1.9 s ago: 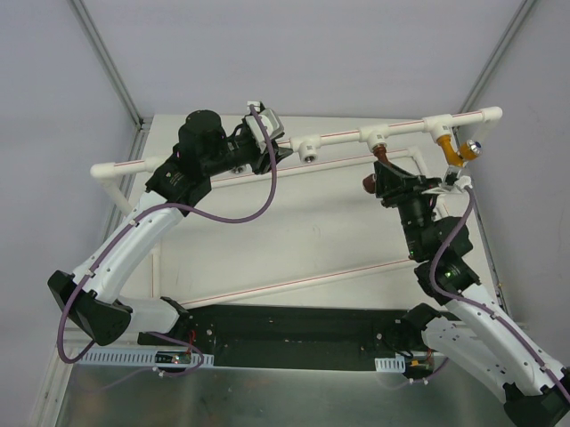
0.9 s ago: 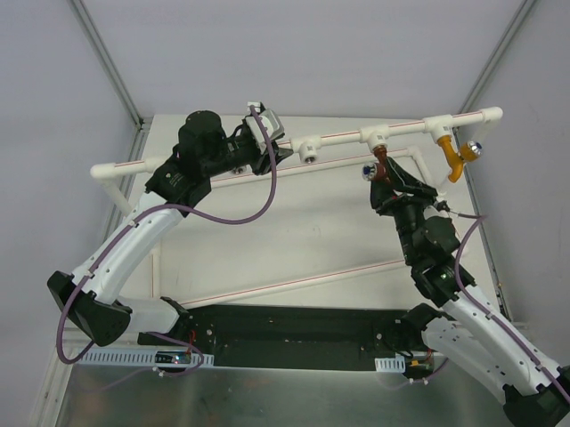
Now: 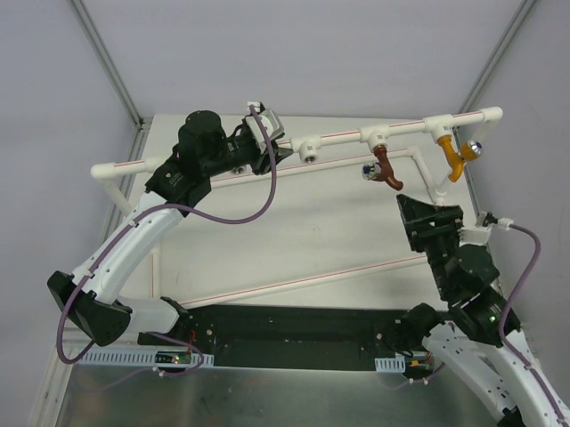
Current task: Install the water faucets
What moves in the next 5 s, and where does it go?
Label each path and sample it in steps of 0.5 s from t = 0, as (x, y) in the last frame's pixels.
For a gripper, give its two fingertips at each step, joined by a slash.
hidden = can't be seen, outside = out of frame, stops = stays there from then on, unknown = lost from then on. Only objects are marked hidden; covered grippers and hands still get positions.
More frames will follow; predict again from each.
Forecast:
brown faucet: (381, 169) (381, 169) (381, 169) (380, 169) (385, 166) (390, 164) stops
robot's right gripper: (400, 196)/(404, 212) (384, 217)/(416, 199) (372, 190)/(397, 165) (370, 172)/(383, 157) (373, 169)/(388, 158) (379, 174)/(389, 175) (377, 170)/(380, 175) (375, 174)/(404, 175) (375, 162)/(401, 161) (397, 152)/(409, 155) (401, 148)/(420, 151)

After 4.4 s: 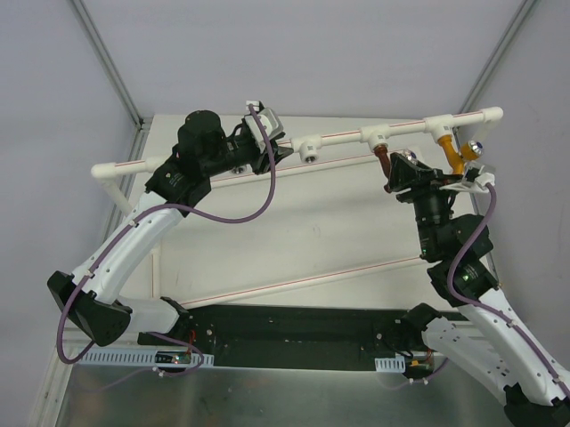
robot's right gripper: (396, 152)/(409, 156) (397, 151)/(414, 154) (414, 143)/(439, 147) (389, 152)/(420, 153) (379, 157)/(393, 160) (385, 154)/(386, 163) (391, 154)/(383, 164) (402, 165)/(384, 184) (405, 203)/(411, 214) (379, 217)/(410, 189) (374, 193)/(393, 166)

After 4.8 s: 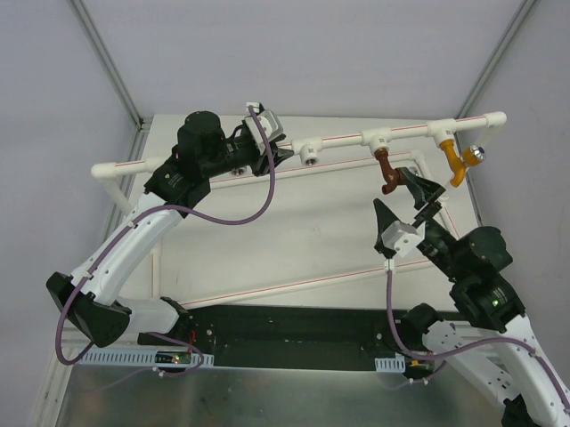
brown faucet: (395, 173) (393, 174) (391, 175) (386, 175) (379, 173) (379, 168) stops
robot's right gripper: (375, 198)/(399, 169) (378, 183)/(388, 166) (383, 175)/(390, 169) (380, 177)/(390, 173) (382, 170)/(385, 172) (386, 165)/(380, 170) (395, 169)/(374, 179) (408, 193)/(385, 210) (387, 217)/(412, 212) (380, 201)/(414, 179) (365, 184)/(393, 160)

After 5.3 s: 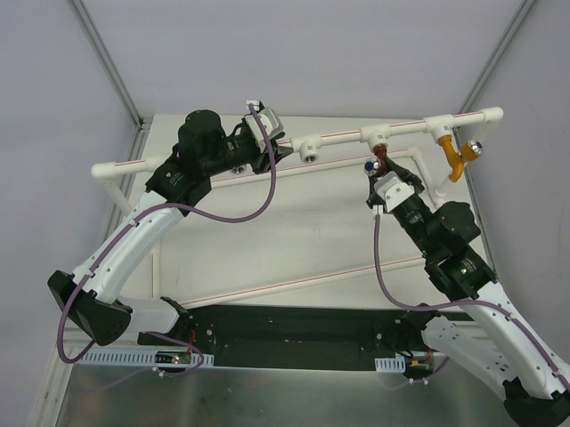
robot's right gripper: (369, 170)/(384, 157) (372, 164)/(386, 158) (385, 158)/(389, 163) (391, 153)/(382, 161) (393, 165)/(373, 180) (405, 191)/(392, 205) (379, 203)/(397, 198) (373, 197)/(407, 175) (383, 167)/(392, 162) (379, 169)/(388, 167) (379, 164)/(380, 168)

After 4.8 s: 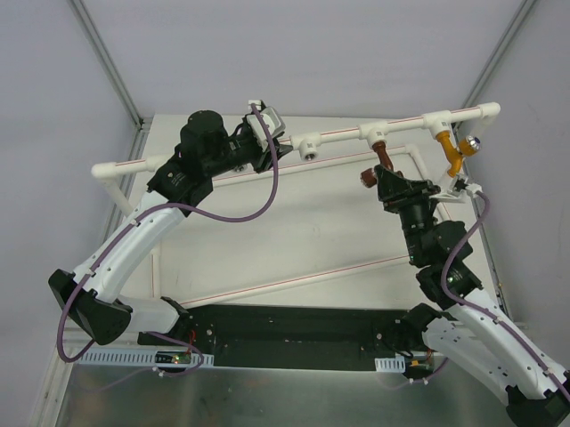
robot's right gripper: (378, 166)/(383, 169) (385, 163)/(380, 168) (415, 172)/(393, 190) (383, 208)/(407, 205) (381, 209)/(414, 182) (365, 178)/(382, 155) (364, 164)/(376, 152) (358, 162)/(378, 152) (355, 161)/(379, 154) (353, 162)/(385, 156) (361, 151)/(393, 160)

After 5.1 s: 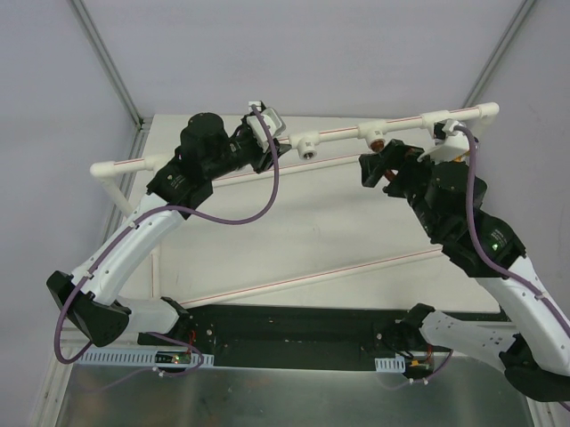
brown faucet: (379, 163) (379, 163) (379, 163) hidden hidden (385, 164) (382, 162) (379, 161) (383, 156) (398, 121) (390, 125)
white pipe frame: (302, 197) (302, 197) (302, 197) (302, 197) (304, 197) (307, 197) (305, 197) (302, 196) (305, 193) (321, 165) (313, 169)
orange faucet: (456, 152) (456, 152) (456, 152) (456, 152) (459, 152) (461, 152) hidden (455, 149) (457, 145) (466, 109) (458, 113)
robot's left gripper: (279, 134)/(284, 142) (279, 134)/(284, 142) (279, 134)/(284, 142) (279, 134)/(285, 142) (285, 136)/(290, 143) (286, 135)/(290, 142) (283, 134)/(287, 142) (281, 135)/(285, 142) (283, 129)/(288, 136) (299, 95)/(305, 103) (269, 96)/(295, 121)
robot's right gripper: (364, 156)/(400, 161) (355, 145)/(399, 136) (361, 162)/(400, 144) (375, 163)/(392, 155) (376, 168)/(399, 162) (362, 170)/(389, 167) (358, 154)/(375, 162) (358, 149)/(379, 159) (409, 162)/(436, 165) (411, 219)/(434, 214) (392, 236)/(412, 236)

